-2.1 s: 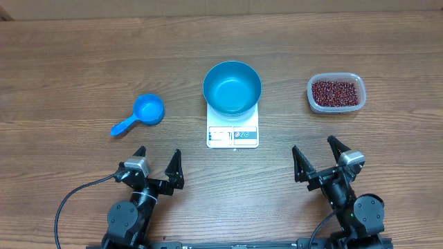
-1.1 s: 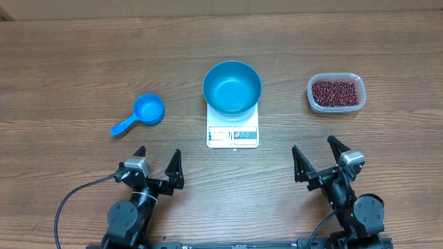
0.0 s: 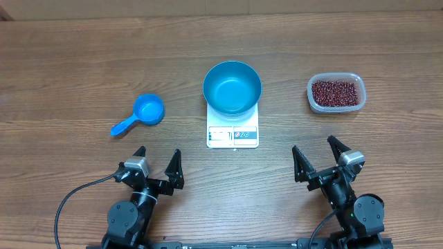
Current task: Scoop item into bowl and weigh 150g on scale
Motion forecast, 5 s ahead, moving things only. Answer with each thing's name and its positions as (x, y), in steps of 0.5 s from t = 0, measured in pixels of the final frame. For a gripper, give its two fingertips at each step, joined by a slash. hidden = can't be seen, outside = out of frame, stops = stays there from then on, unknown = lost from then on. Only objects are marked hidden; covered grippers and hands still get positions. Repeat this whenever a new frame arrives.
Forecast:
robot's left gripper: (146, 148)/(178, 151) (154, 148)/(186, 155) (125, 131)/(168, 140) (74, 86)/(132, 91) (75, 94)/(122, 95) (83, 96)/(125, 96) (100, 97)/(137, 100) (106, 108)/(139, 114) (112, 107)/(141, 122) (116, 110)/(143, 127) (123, 120)/(143, 132)

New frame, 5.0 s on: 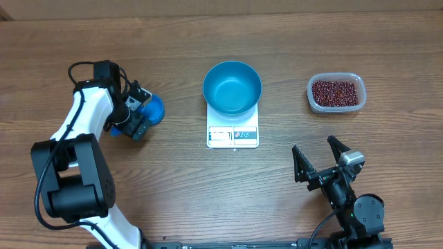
blue measuring scoop: (141, 113) (142, 114) (138, 111) (135, 109) (136, 109) (136, 109) (136, 108) (138, 102) (145, 91) (152, 80) (192, 76)
robot's left gripper: (122, 119)/(144, 133) (128, 122)/(138, 127) (131, 122)/(134, 123) (135, 122)/(138, 122) (135, 126)/(148, 118) (134, 122)/(148, 113) (136, 119)/(145, 113) (139, 117)/(143, 115) (142, 116)/(145, 114) (156, 92)/(159, 90) (198, 89)/(201, 87)

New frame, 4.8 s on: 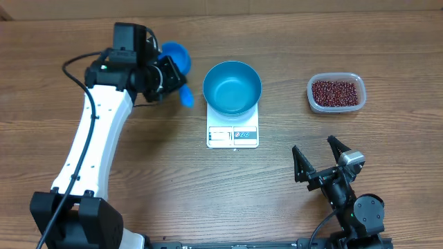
blue measuring scoop: (176, 68) (217, 89) (240, 93) (245, 94) stops
robot's left gripper: (182, 82)/(185, 80) (225, 101)/(227, 98) (249, 103)/(252, 101) stops
robot's right gripper: (296, 147)/(328, 138) (288, 154)/(299, 150) (286, 157)/(286, 160) (281, 144)/(289, 145) (259, 122)/(269, 121) (252, 119)/(260, 119) (253, 114)/(259, 114) stops

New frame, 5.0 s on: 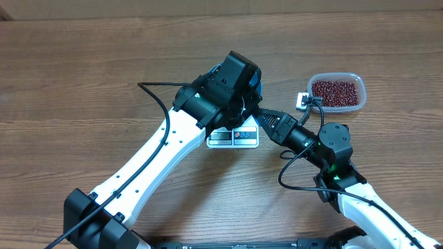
blue measuring scoop: (247, 93) (247, 93) (246, 91) (238, 85) (228, 83) (218, 82) (213, 82) (213, 80) (217, 50) (233, 37) (237, 46)
robot's left gripper: (251, 105)/(253, 103) (250, 102)/(250, 102) (250, 100)/(250, 100) (247, 86)/(247, 86) (239, 85)/(239, 85) (239, 90)/(239, 90) (233, 94)/(233, 94) (233, 93)/(233, 93) (231, 63)/(231, 63) (252, 47)/(252, 47) (252, 52)/(252, 52)
robot's right gripper: (256, 112)/(256, 112) (249, 117)/(252, 119) (247, 118)/(251, 121) (254, 119)/(259, 121) (252, 125)/(268, 114) (235, 128)/(257, 106) (229, 120)/(247, 98) (225, 116)/(238, 100) (234, 120)/(261, 114) (262, 85)/(265, 96) (257, 74)/(258, 83)

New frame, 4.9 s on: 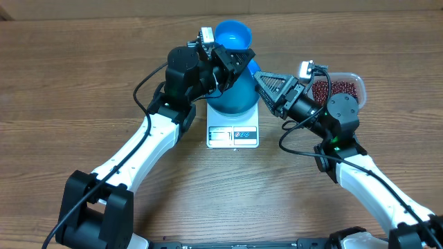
blue measuring scoop: (237, 46) (237, 46) (239, 45) (241, 45) (243, 45) (245, 50) (245, 50) (246, 46) (258, 32) (290, 50) (317, 66)
robot's left gripper: (253, 54)/(253, 53) (255, 52)/(255, 52) (256, 52)/(256, 52) (259, 53)/(259, 53) (259, 54)/(259, 54) (262, 58)/(262, 58) (261, 58)/(261, 58) (258, 62)/(263, 55) (264, 52)/(271, 45) (231, 83)/(248, 78) (201, 95)/(232, 95)
robot's right gripper: (257, 75)/(258, 85) (262, 67)/(261, 77) (263, 66)/(261, 75) (261, 66)/(259, 73) (262, 66)/(260, 71) (262, 66)/(261, 70) (262, 68)/(261, 69) (261, 69)/(261, 69) (269, 62)/(269, 62) (309, 72)/(309, 72) (332, 88)/(332, 88)

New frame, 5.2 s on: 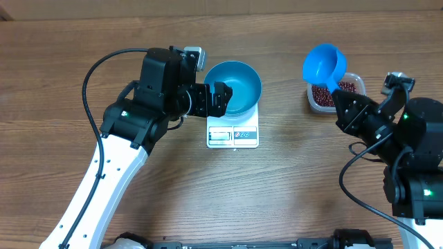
blue measuring scoop: (327, 71) (342, 78) (356, 84) (358, 77) (355, 82) stops
robot's left gripper: (196, 89)/(230, 92) (212, 104)/(212, 104) (234, 128)/(234, 128) (241, 130)/(241, 130) (241, 131)/(241, 131) (236, 134)/(236, 134) stops
robot's right gripper: (336, 95)/(336, 95) (345, 102)/(345, 102) (357, 104)/(358, 104) (355, 89)/(355, 89) (349, 92)/(349, 92) stops

